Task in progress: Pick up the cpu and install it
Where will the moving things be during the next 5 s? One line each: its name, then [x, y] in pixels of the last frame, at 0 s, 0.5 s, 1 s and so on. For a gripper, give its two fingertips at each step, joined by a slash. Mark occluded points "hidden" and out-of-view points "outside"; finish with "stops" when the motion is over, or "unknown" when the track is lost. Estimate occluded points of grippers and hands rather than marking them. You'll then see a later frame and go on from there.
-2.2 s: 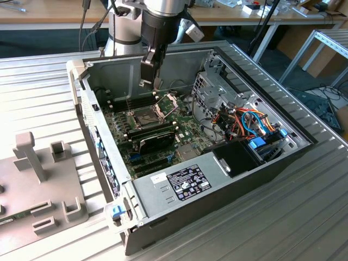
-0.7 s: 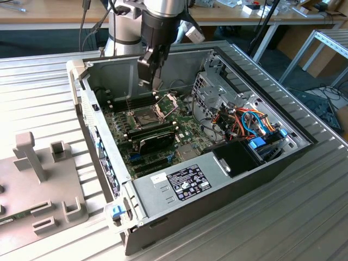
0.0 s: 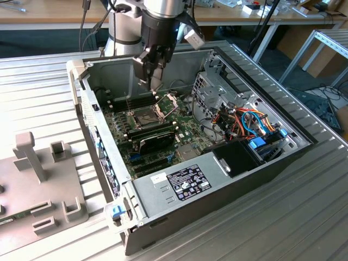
gripper: [157, 78]/[147, 87] [158, 79]/[146, 87] [158, 80]/[145, 87] [159, 81]/[145, 87] [160, 82]/[144, 86] [160, 82]/[144, 86] [160, 83]/[144, 86] stops

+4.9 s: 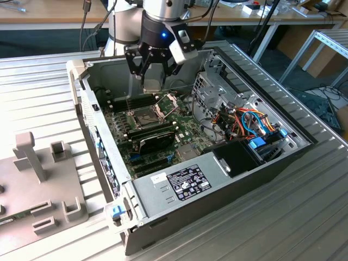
gripper: [161, 85]/[143, 85] [161, 86]/[143, 84] [161, 86]/[143, 84] [161, 87]/[143, 83] [160, 88]/[144, 83] [160, 89]/[144, 82] [160, 90]/[144, 82] [159, 90]/[145, 82] stops

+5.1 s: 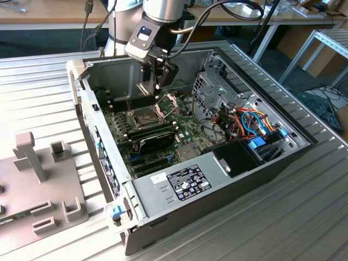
square silver CPU chip: [148, 88] [148, 88] [147, 88] [147, 89] [147, 90] [146, 94] [147, 96] [147, 98] stops
gripper: [156, 92]/[147, 81] [155, 92]/[147, 81] [155, 93]/[147, 81] [155, 93]/[147, 82] [154, 95]/[147, 84] [154, 99]/[147, 87] [154, 101]/[147, 90] [155, 103]/[147, 92] stops

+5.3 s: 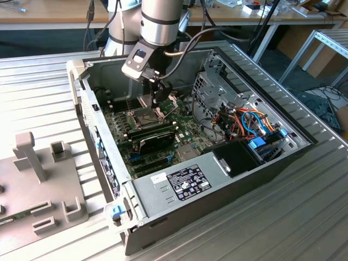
square silver CPU chip: [147, 101] [147, 101] [147, 102] [147, 103] [147, 105] [147, 108] [147, 110] stops
gripper: [155, 105]/[147, 94] [155, 106]/[147, 95] [155, 106]/[147, 95] [155, 106]/[147, 95] [154, 108]/[147, 97] [154, 110]/[147, 99] [154, 112]/[147, 101] [154, 117]/[147, 106] stops

